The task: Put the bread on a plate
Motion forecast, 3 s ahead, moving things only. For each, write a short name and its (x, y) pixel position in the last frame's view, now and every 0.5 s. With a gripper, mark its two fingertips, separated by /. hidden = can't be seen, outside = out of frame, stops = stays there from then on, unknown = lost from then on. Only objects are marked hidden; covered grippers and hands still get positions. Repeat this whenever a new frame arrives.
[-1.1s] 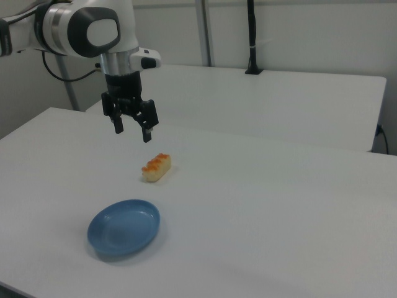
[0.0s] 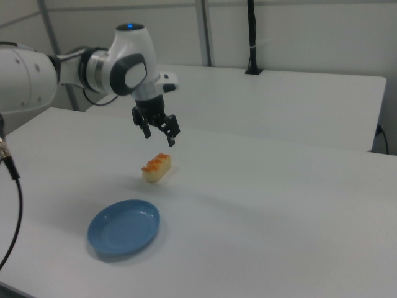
toasted bread roll: (156, 168) (157, 165) (159, 163) (144, 161) (128, 166) (124, 192) (120, 217)
gripper: (171, 145)/(149, 138) (167, 165)/(147, 160) (161, 169)/(153, 167) (150, 147)/(146, 146) (129, 174)/(123, 173) (125, 206)/(118, 205) (136, 209)/(111, 204)

